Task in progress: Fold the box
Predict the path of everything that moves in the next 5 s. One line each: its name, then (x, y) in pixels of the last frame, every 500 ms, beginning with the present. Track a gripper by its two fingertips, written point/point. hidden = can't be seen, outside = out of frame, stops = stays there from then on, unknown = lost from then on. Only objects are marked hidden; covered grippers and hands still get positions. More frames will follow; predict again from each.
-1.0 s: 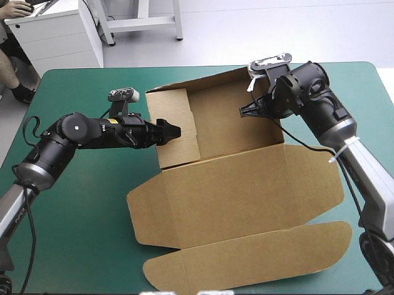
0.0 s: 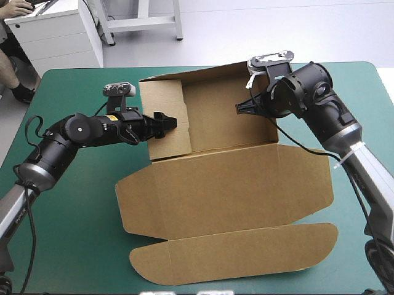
brown cardboard box: (222, 180) (224, 179) (218, 192) (212, 204) (207, 212) stops
left gripper: (165, 119)/(167, 122) (161, 120)/(163, 122) (158, 132)/(161, 134) (155, 145)/(158, 146) (153, 152)/(158, 154) (153, 152)/(162, 153) (149, 152)/(167, 153) (139, 127)/(161, 126) (116, 98)/(135, 105) (79, 134)/(98, 137) (59, 199)/(78, 198)
right gripper: (260, 111)/(264, 110) (265, 111)/(268, 111) (261, 127)/(265, 127) (258, 143)/(261, 143) (254, 155)/(260, 154) (250, 157)/(263, 156) (244, 159)/(269, 157) (241, 135)/(267, 133) (248, 136)/(275, 135) (248, 143)/(275, 141) (246, 155)/(270, 153)

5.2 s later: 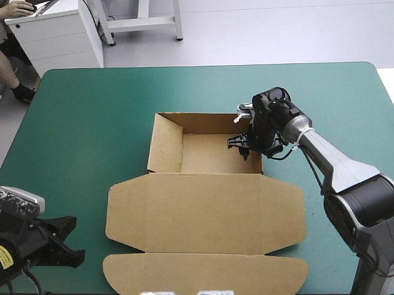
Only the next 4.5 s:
brown cardboard box: (206, 211) (253, 185) (300, 159) (336, 150) stops
left gripper: (57, 219)/(76, 219) (54, 223)/(73, 222) (52, 227)/(71, 226) (50, 230)/(70, 228) (50, 230)/(70, 228) (46, 229)/(65, 226) (52, 234)/(71, 230) (58, 240)/(77, 234) (60, 237)/(78, 230) (62, 235)/(80, 227)
right gripper: (246, 160)/(269, 157) (302, 142)/(317, 141) (359, 125)/(364, 125) (393, 119)/(393, 120) (392, 125)/(393, 129) (393, 88)/(393, 93) (372, 147)/(387, 153) (350, 209)/(379, 214) (356, 221)/(388, 238) (355, 227)/(387, 243)

